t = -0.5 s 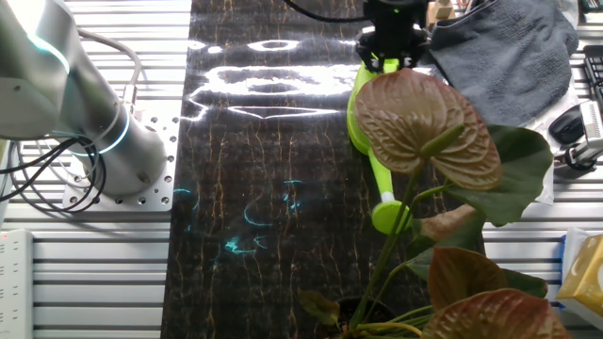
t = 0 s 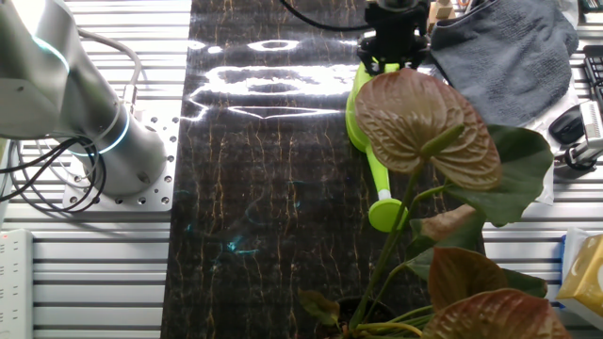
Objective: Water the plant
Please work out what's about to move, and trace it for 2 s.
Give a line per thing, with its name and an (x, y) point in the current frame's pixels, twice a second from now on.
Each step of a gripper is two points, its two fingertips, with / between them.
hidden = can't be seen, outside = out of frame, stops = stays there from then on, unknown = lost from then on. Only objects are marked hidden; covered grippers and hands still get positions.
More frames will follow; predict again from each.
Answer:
gripper: (382, 84)/(392, 84) (377, 83)/(397, 83) (375, 78)/(400, 78) (373, 66)/(406, 67) (381, 54)/(401, 56)

